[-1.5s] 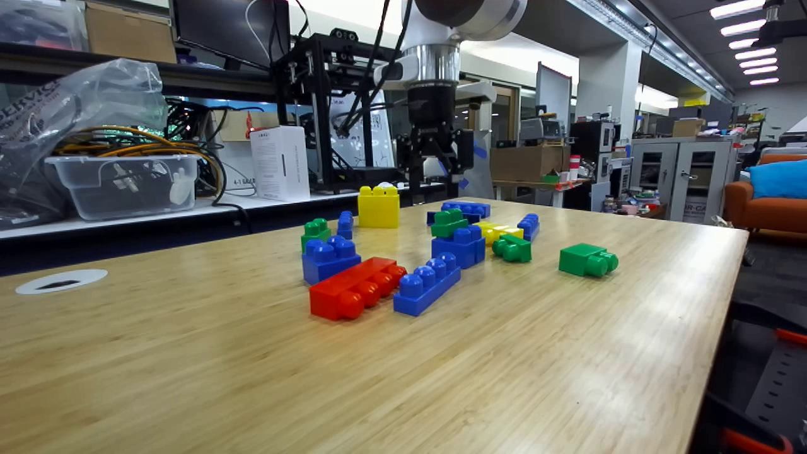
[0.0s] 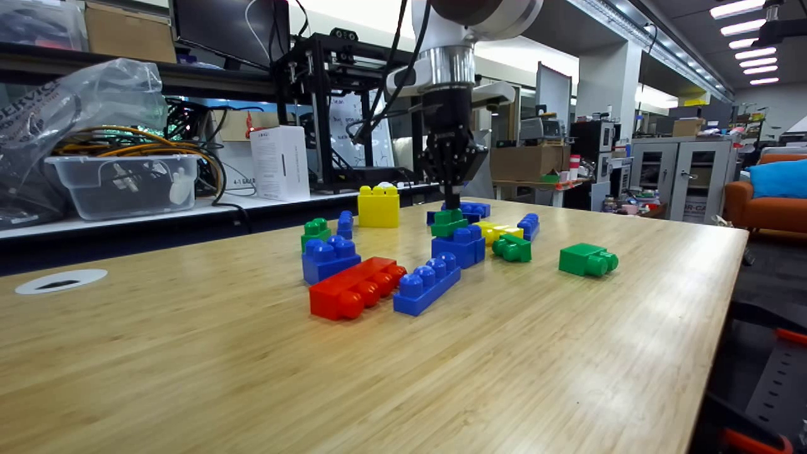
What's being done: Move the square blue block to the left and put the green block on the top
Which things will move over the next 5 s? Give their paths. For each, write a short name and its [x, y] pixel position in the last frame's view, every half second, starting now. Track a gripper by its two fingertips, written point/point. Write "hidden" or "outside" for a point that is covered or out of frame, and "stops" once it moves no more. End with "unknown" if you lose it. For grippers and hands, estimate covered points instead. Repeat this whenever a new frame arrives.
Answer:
gripper: [452, 208]/[452, 208] [452, 209]/[452, 209] [450, 207]/[451, 207] [447, 206]/[448, 206] [448, 208]/[448, 208] [446, 209]/[446, 209] [444, 209]/[444, 209] [446, 213]/[447, 213] [446, 210]/[447, 210] [443, 188]/[443, 188] [447, 178]/[462, 178]

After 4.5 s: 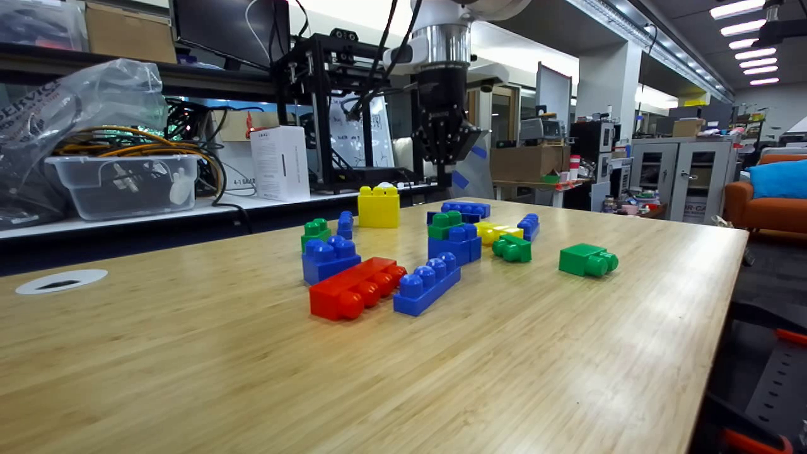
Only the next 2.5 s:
gripper: [443, 187]/[444, 187] [447, 177]/[463, 177] [445, 163]/[463, 156] [455, 154]/[451, 145] [472, 150]/[452, 142] unknown

